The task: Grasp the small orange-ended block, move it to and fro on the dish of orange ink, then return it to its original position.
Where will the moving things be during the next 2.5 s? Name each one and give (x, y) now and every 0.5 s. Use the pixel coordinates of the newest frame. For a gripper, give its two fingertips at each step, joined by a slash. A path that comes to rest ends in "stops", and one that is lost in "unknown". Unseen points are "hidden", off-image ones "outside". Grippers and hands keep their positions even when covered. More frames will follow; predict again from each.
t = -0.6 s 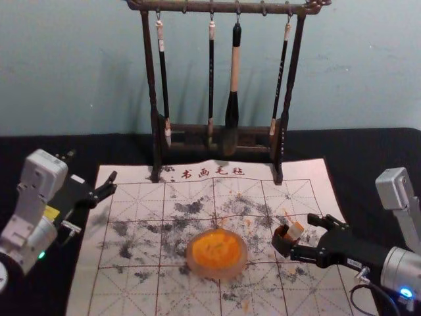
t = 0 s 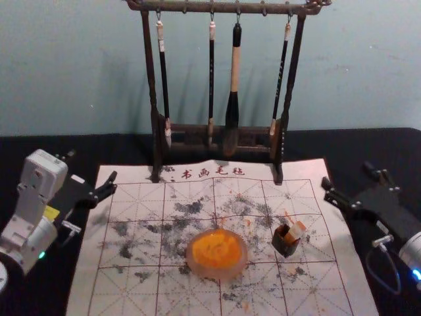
robot's right gripper: (327, 177)/(366, 163) (335, 200)/(375, 190) (328, 207)/(366, 198) stops

